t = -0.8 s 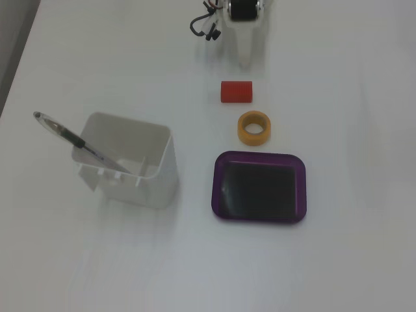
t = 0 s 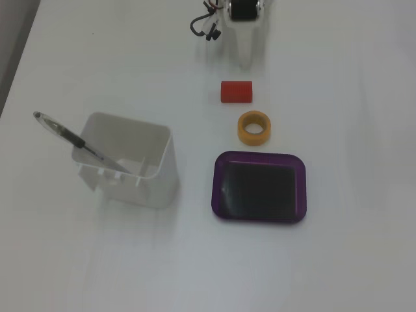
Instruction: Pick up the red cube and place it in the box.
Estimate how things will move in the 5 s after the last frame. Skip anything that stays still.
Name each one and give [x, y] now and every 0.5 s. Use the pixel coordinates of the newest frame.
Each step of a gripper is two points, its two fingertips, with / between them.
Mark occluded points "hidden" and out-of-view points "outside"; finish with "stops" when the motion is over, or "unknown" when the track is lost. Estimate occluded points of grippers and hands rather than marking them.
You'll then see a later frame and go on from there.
red cube: [237, 92] [237, 92] [237, 92] [237, 92] [237, 92] [239, 86] [242, 76] [294, 99] [250, 172] [247, 177] [245, 181]
gripper: [245, 59]/[245, 60] [246, 62]/[246, 62] [226, 58]/[224, 67] [227, 71]/[224, 93] [240, 82]/[239, 105] [239, 87]/[238, 106] [246, 78]/[246, 82] [292, 103]/[295, 105] [253, 172]/[253, 177] [250, 176]/[250, 180] [253, 124]/[253, 136]

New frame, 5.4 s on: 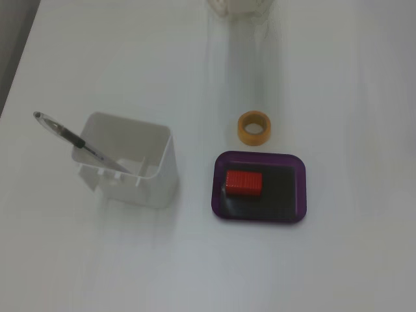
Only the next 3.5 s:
gripper: outside outside [245, 48]/[245, 52] [245, 66]/[245, 72] [245, 64]/[245, 66] stops

